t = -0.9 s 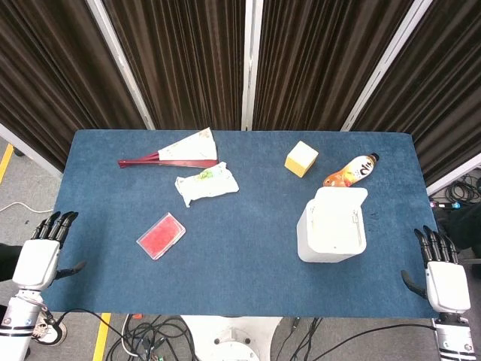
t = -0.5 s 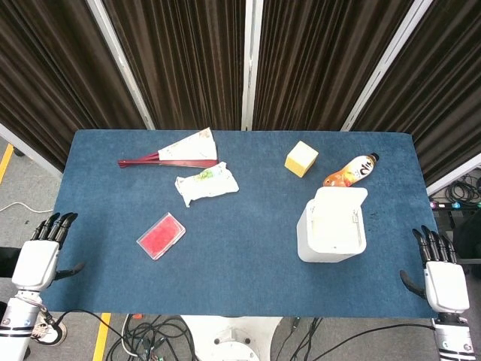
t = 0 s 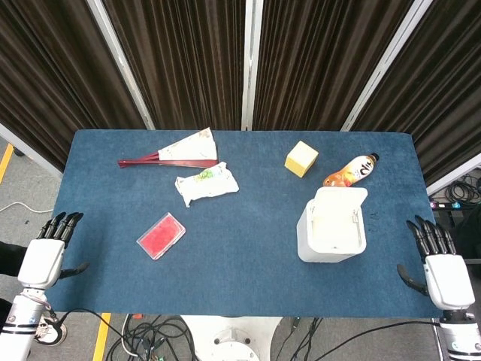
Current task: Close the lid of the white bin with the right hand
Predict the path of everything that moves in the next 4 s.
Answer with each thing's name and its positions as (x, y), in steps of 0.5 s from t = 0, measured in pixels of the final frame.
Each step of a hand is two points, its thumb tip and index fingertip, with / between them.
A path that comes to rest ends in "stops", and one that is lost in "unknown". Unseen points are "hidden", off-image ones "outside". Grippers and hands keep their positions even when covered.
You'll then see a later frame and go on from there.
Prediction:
white bin lid: (339, 198) (339, 198) (339, 198) (339, 199) (337, 215) (334, 224) stops
right robot hand: (398, 265)/(407, 221) (371, 208)/(371, 162) (320, 189)/(314, 163) (330, 192)/(323, 183) (330, 209)/(324, 210) (332, 229)/(325, 231) (334, 229)/(327, 233) (336, 229)/(329, 234) (359, 233)/(347, 231)

